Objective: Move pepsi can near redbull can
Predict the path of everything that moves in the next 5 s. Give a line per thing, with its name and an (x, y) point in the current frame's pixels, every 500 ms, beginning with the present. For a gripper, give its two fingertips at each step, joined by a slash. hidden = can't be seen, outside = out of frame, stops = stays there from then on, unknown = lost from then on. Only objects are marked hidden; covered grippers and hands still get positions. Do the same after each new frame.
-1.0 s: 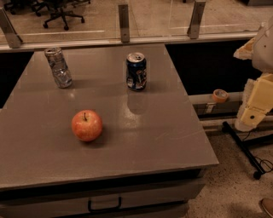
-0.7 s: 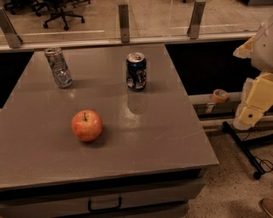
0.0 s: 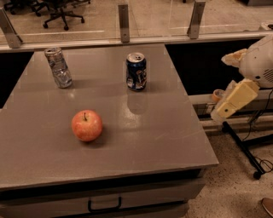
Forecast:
blue pepsi can: (136, 72) (136, 72) (136, 72) (136, 72) (136, 72) (136, 72) (136, 72) (124, 65) (104, 55) (86, 55) (81, 62)
robot gripper with yellow fingers: (215, 118)/(223, 59) (189, 102)/(203, 52) (177, 94)/(192, 48) (162, 92)/(180, 51) (147, 92)/(166, 55) (137, 89)/(154, 57) (128, 81)/(141, 61) (115, 72)/(128, 55) (95, 61)/(107, 44) (78, 63)/(90, 44) (73, 70)/(84, 49)

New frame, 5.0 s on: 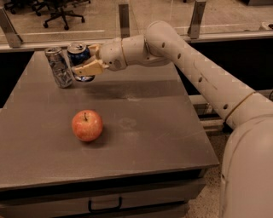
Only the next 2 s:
blue pepsi can: (81, 62) (79, 67) (76, 71) (76, 73) (76, 74)
robot gripper with yellow fingers: (73, 70)/(84, 49) (70, 75)/(82, 55) (67, 77)/(78, 59) (70, 84)/(83, 59) (79, 93)/(93, 57)

